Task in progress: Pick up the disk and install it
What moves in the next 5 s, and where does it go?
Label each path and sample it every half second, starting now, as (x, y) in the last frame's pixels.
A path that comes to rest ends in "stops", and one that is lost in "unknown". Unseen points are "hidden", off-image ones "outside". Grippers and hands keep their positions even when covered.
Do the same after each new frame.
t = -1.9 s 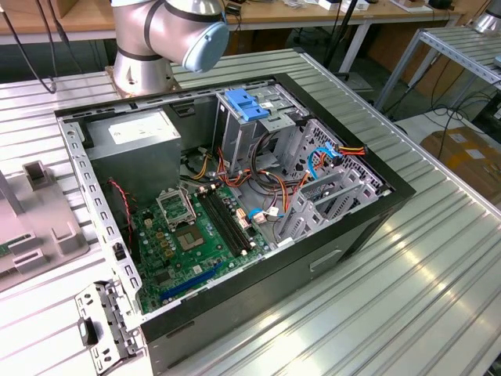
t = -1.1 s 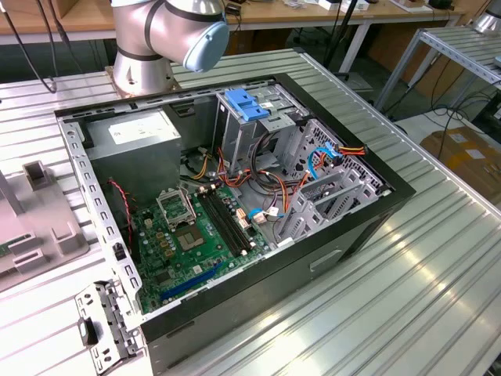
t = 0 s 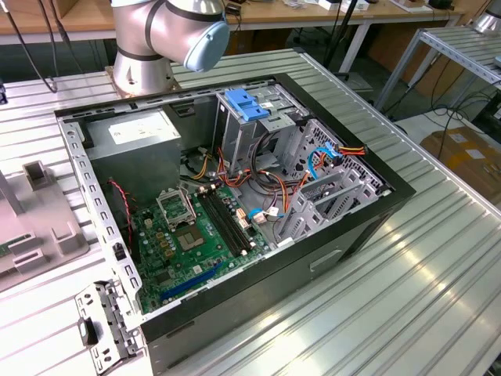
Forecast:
hard disk in blue caddy: (2, 92) (3, 90) (3, 88) (4, 86) (4, 84) (5, 82) (5, 80) (6, 78) (6, 76) (7, 74) (7, 71)

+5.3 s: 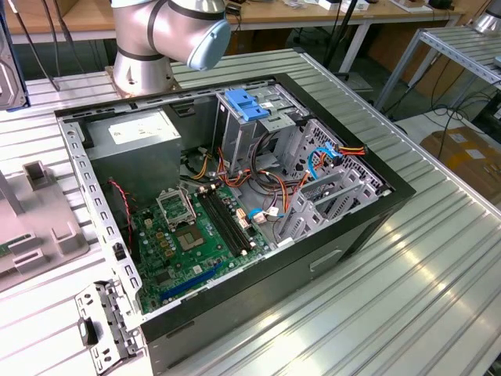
hard disk in blue caddy: (8, 70) (9, 67) (9, 65) (10, 63) (11, 62) (12, 61) (13, 60) (14, 59) (15, 58) stops

